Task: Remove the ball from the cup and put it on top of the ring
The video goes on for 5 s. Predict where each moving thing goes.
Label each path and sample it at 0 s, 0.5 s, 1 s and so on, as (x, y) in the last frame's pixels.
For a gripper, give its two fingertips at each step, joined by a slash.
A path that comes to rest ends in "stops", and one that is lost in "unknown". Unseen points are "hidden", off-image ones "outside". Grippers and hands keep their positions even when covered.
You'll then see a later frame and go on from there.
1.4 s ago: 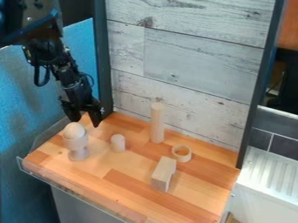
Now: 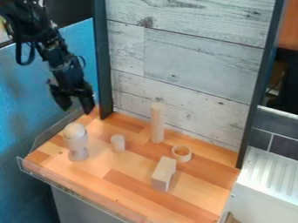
wooden ball: (74, 133) (74, 133) (74, 133) (76, 133) (80, 133) (87, 130) (111, 113) (140, 121) (160, 136) (172, 141) (177, 143)
wooden egg cup: (76, 144) (76, 144) (76, 144) (78, 145) (81, 145) (84, 146) stops
black robot gripper: (66, 109)/(88, 113) (55, 114)/(78, 118) (55, 123)/(77, 128) (63, 130)/(84, 136) (68, 130)/(88, 136) (77, 127)/(95, 132) (100, 110)/(118, 116) (129, 117)/(146, 124) (150, 133)/(166, 140) (162, 137)/(178, 145) (167, 139)/(183, 147)

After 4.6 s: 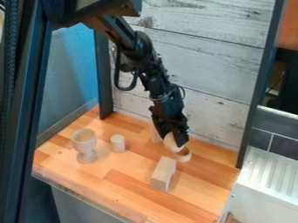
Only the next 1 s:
wooden ball: (174, 142) (178, 144) (182, 142)
black robot gripper: (164, 138)/(180, 146) (168, 140)/(184, 148) (172, 138)/(188, 147)

